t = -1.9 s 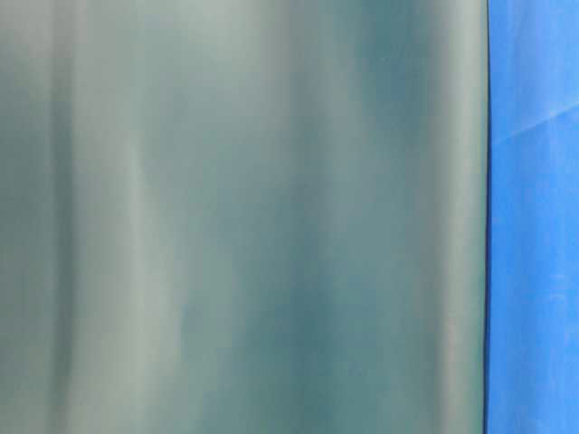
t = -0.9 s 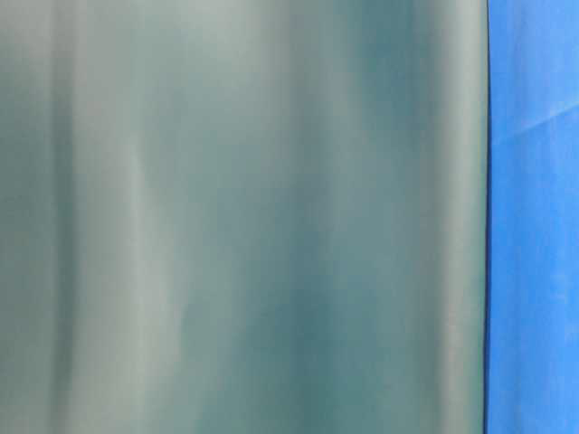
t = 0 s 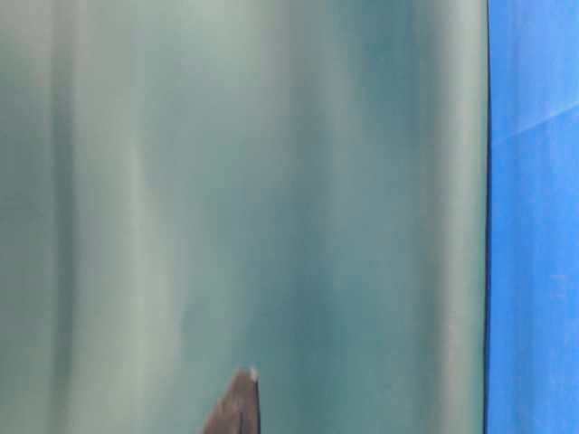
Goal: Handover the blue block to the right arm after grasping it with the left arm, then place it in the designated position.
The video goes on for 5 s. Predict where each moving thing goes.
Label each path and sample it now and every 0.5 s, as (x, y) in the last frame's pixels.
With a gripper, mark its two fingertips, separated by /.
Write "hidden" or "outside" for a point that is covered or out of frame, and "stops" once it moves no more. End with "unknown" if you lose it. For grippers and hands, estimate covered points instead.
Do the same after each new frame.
robot's left gripper: (226, 379)/(201, 423) (219, 206)/(195, 203) (233, 142)/(223, 124) (354, 133)/(367, 109) (402, 156)/(429, 139) (399, 150)/(425, 132) (398, 149)/(424, 131) (400, 150)/(426, 132) (400, 152)/(426, 134) (465, 146)/(510, 126) outside

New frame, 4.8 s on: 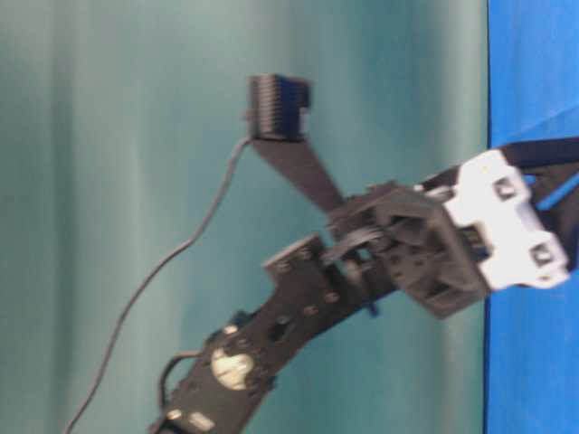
blue block: hidden hidden hidden hidden (514, 182) (342, 202) (278, 211) (272, 212) (272, 212) (261, 212) (217, 221)
robot's left gripper: (554, 150)/outside outside outside outside (529, 171)/(562, 164) (339, 194)/(345, 191) (277, 202)/(273, 199) (276, 202)/(272, 200) (276, 202)/(271, 199) (274, 198)/(269, 195) (203, 214)/(188, 214)

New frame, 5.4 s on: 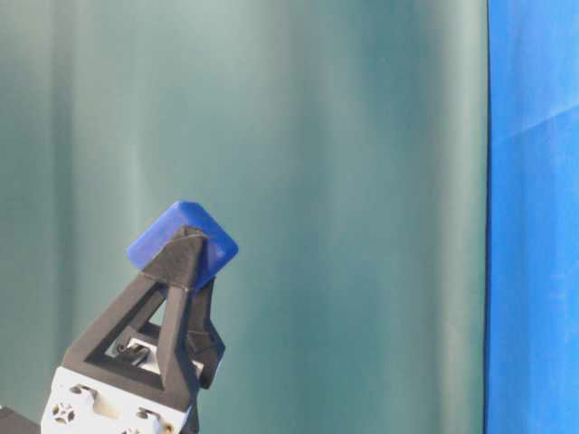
blue block: (183, 249) (182, 249) (181, 249) (181, 249) (181, 249) (181, 249) (181, 249) (181, 249) (181, 249) (180, 250) (171, 250)
robot's right gripper: outside outside outside outside outside outside outside outside (193, 63)/(79, 84) (167, 202)/(47, 213) (172, 250)/(52, 258)

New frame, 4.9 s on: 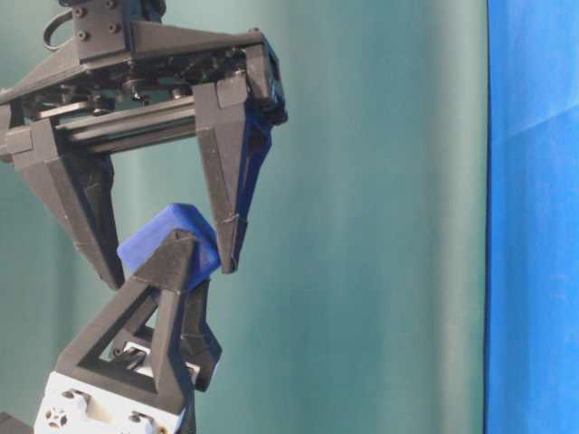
blue block: (171, 250) (174, 251) (177, 253) (177, 253) (167, 194) (152, 115) (150, 94) (162, 86) (175, 80) (181, 77) (181, 77)
robot's left gripper: (178, 242)/(158, 246) (181, 242)/(162, 246) (183, 242)/(163, 246) (190, 241)/(148, 247) stops
robot's right gripper: (172, 250)/(52, 258) (165, 251)/(97, 259) (166, 252)/(99, 261) (166, 253)/(100, 261) (159, 197)/(95, 208) (142, 97)/(80, 113) (110, 88)/(87, 108) (102, 82)/(134, 100) (106, 82)/(142, 99) stops

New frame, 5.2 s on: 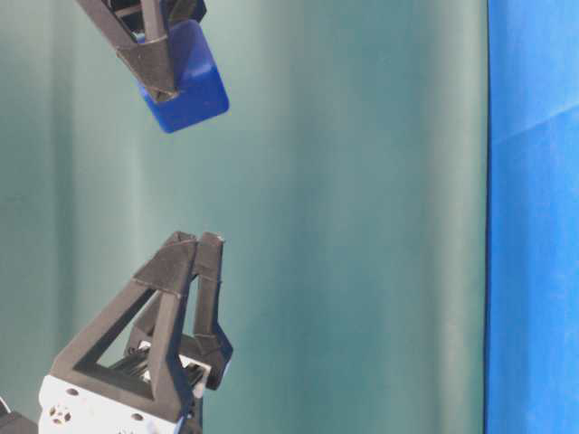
blue block: (181, 77) (217, 64) (246, 51) (259, 45) (277, 34) (330, 58) (457, 129) (557, 179) hidden hidden hidden
robot's right gripper: (106, 82)/(142, 99) (143, 78)/(176, 92) (195, 66)/(221, 78) (195, 65)/(222, 77) (224, 54)/(247, 66) (254, 76)/(273, 85) (409, 179)/(411, 177) (541, 252)/(528, 243) (571, 267)/(556, 254) outside/(565, 248) outside/(563, 242)

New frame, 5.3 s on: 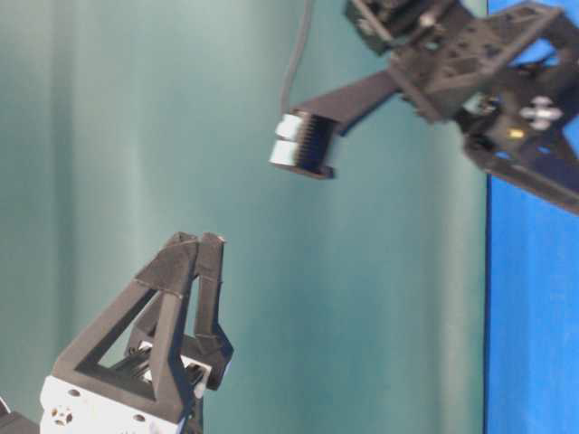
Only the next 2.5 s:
robot's right gripper: (564, 263)/(546, 238) (331, 195)/(352, 187) (183, 77)/(228, 94) (174, 59)/(220, 80) (119, 52)/(170, 83) (141, 41)/(189, 77)

